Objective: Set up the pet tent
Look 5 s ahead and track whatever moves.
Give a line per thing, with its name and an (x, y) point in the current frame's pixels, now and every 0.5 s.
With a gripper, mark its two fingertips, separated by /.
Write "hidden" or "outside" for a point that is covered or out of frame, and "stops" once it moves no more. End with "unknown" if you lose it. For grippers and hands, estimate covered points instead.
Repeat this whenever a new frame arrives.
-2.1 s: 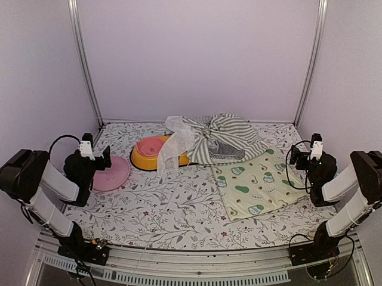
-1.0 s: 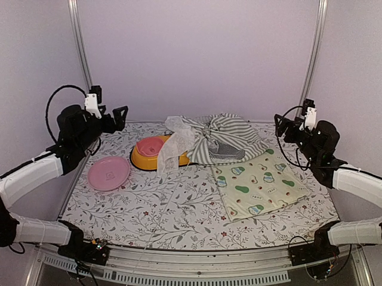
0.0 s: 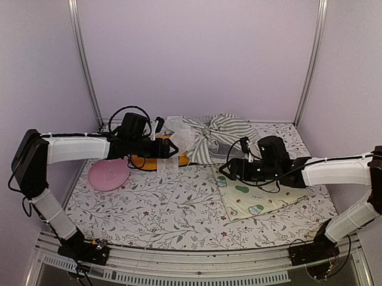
striped fabric pet tent: (216, 139) (216, 139) (216, 139) (227, 136) (239, 132) (250, 128) (260, 126) (266, 126) (269, 124) (273, 121) (273, 121)
thin white tent pole: (176, 186) (176, 186) (176, 186) (192, 175) (208, 164) (225, 152) (231, 148) (234, 146) (236, 144) (238, 141) (239, 141)
robot's left gripper: (165, 151)/(178, 151) (172, 178)/(183, 180) (171, 192)/(179, 195) (185, 189)/(185, 189) (213, 164)/(213, 164) (230, 142)/(231, 142) (234, 140)/(234, 140) (236, 138)/(236, 138) (238, 137)/(238, 137) stops
robot's right gripper: (220, 169)/(236, 171) (218, 165)/(233, 168) (218, 157)/(231, 161) (226, 165)/(237, 168) (216, 191)/(225, 189) (202, 218)/(213, 211) (201, 217)/(211, 210) (197, 219)/(209, 211) (193, 216)/(206, 208) (195, 211)/(199, 208) (199, 208)/(201, 206)

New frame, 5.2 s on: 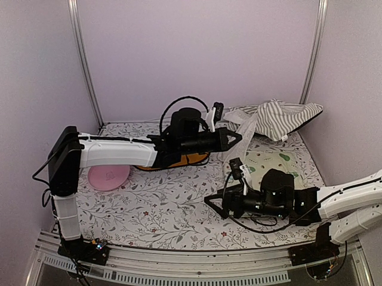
striped fabric pet tent: (273, 120) (275, 118) (276, 117) (276, 116) (275, 117) (275, 117) (275, 116) (275, 115) stops
thin white tent pole: (239, 141) (241, 138) (242, 136) (241, 136) (242, 137) (242, 137) (243, 136) (244, 132) (245, 128) (249, 124) (254, 122)
robot's left gripper: (239, 136)/(239, 136) (242, 133)/(242, 133) (243, 132)/(243, 132) (230, 127)/(232, 126) (213, 148)/(222, 150) (220, 174)/(224, 179) (230, 186)/(231, 188) (235, 185)/(235, 185) (239, 171)/(239, 171) (240, 167)/(242, 167) (212, 136)/(221, 137)
robot's right gripper: (204, 201)/(217, 193) (200, 196)/(213, 191) (200, 195)/(204, 194) (205, 199)/(205, 199) (216, 193)/(216, 193) (219, 199)/(219, 199) (220, 200)/(220, 200) (222, 201)/(227, 198) (222, 212)/(226, 209) (228, 210)/(228, 210) (236, 199)/(236, 198)

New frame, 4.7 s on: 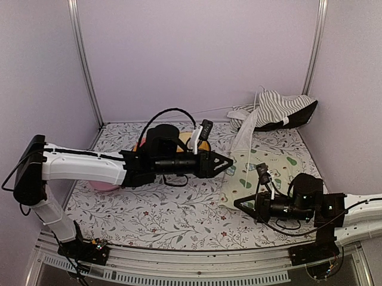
thin white tent pole: (253, 122) (255, 122) (255, 119) (254, 113) (257, 113) (259, 113) (252, 113) (249, 113) stops
robot's left gripper: (224, 160)/(232, 162) (229, 127)/(238, 130) (234, 144)/(242, 146) (222, 137)/(228, 140) (244, 125)/(253, 128) (240, 142)/(247, 143) (233, 149)/(237, 152) (247, 170)/(250, 173) (252, 172)/(252, 172) (246, 175)/(247, 175) (248, 176)/(248, 176)
robot's right gripper: (235, 203)/(235, 203) (235, 196)/(235, 196) (238, 188)/(238, 188) (237, 178)/(237, 178) (244, 182)/(245, 182) (251, 188)/(251, 188) (244, 186)/(245, 186) (241, 183)/(242, 183) (240, 184)/(243, 183) (250, 165)/(265, 166) (242, 155)/(249, 155)

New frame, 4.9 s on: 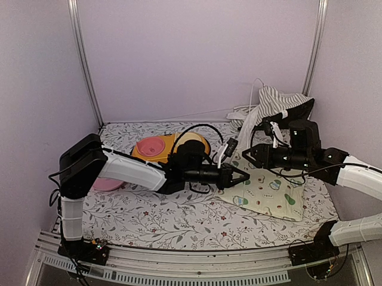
striped fabric pet tent: (275, 111) (275, 111) (275, 111) (275, 111) (275, 111) (275, 111) (275, 111) (275, 111) (274, 112) (273, 113) (264, 117)
thin white tent pole: (249, 116) (251, 116) (251, 116) (252, 116) (252, 116) (252, 116) (253, 116) (254, 116) (254, 116) (254, 116) (237, 122)
robot's left gripper: (248, 175)/(248, 175) (250, 176)/(251, 177) (252, 180)/(253, 184) (253, 193)/(253, 193) (255, 190)/(255, 190) (256, 187)/(256, 187) (257, 187)/(257, 187) (256, 189)/(256, 189) (257, 186)/(257, 186) (256, 185)/(256, 185) (232, 199)/(232, 199)
robot's right gripper: (243, 154)/(251, 154) (243, 158)/(243, 158) (244, 159)/(244, 159) (245, 159)/(245, 159) (259, 139)/(272, 142) (288, 120)/(295, 129) (280, 105)/(288, 111) (270, 119)/(280, 117) (270, 116)/(280, 113) (270, 107)/(270, 107) (241, 98)/(241, 98)

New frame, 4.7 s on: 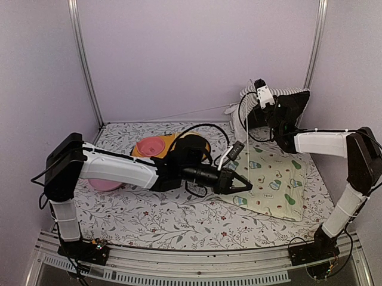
striped fabric pet tent: (269, 108) (261, 122) (254, 136) (259, 131) (264, 127) (244, 113) (223, 98) (248, 137) (273, 165) (261, 110) (249, 55)
avocado-print mat: (266, 184) (266, 184) (266, 184) (265, 185) (264, 186) (261, 191) (258, 196) (257, 205) (257, 218) (238, 220) (220, 222)
thin white tent pole: (247, 116) (231, 125) (216, 134) (213, 137) (210, 140) (188, 122) (165, 102) (185, 121) (196, 125) (190, 101) (184, 77)
robot's left gripper: (250, 186)/(250, 186) (230, 194)/(230, 194) (229, 185)/(229, 184) (227, 217)/(227, 217) (219, 207)/(219, 207) (183, 161)/(183, 161) (180, 158)/(180, 158) (200, 188)/(200, 188) (199, 155)/(199, 155) (180, 105)/(180, 105) (194, 149)/(194, 149)
robot's right gripper: (257, 96)/(257, 96) (230, 116)/(230, 116) (238, 146)/(238, 146) (246, 145)/(246, 145) (226, 141)/(226, 141) (190, 103)/(191, 103) (180, 100)/(181, 100) (226, 145)/(227, 144) (227, 159)/(227, 159) (202, 67)/(202, 66) (198, 80)/(199, 79)

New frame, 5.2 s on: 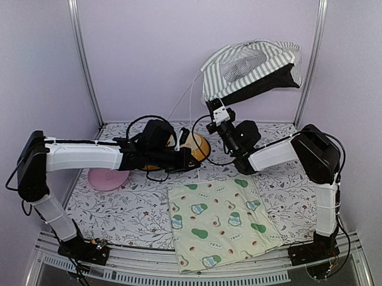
striped fabric pet tent: (252, 71) (264, 111) (272, 136) (277, 147) (273, 164) (278, 167) (280, 163) (277, 167) (278, 168) (280, 167) (282, 156)
thin white tent pole: (192, 86) (209, 108) (219, 127) (220, 145) (222, 161) (229, 163) (225, 168) (223, 174) (221, 177) (219, 181) (218, 176)
robot's left gripper: (199, 164)/(199, 164) (211, 165)/(212, 165) (212, 173)/(212, 173) (206, 181)/(206, 181) (205, 205)/(206, 205) (226, 191)/(226, 191) (213, 220)/(213, 220) (212, 223)/(212, 223) (217, 215)/(218, 215) (207, 219)/(207, 219) (207, 217)/(207, 217)
robot's right gripper: (206, 103)/(206, 103) (222, 125)/(222, 125) (235, 144)/(235, 144) (234, 163)/(234, 163) (232, 190)/(233, 189) (237, 190)/(237, 189) (241, 186)/(241, 186) (235, 192)/(235, 192) (233, 198)/(233, 198) (236, 199)/(237, 199) (240, 177)/(240, 177)

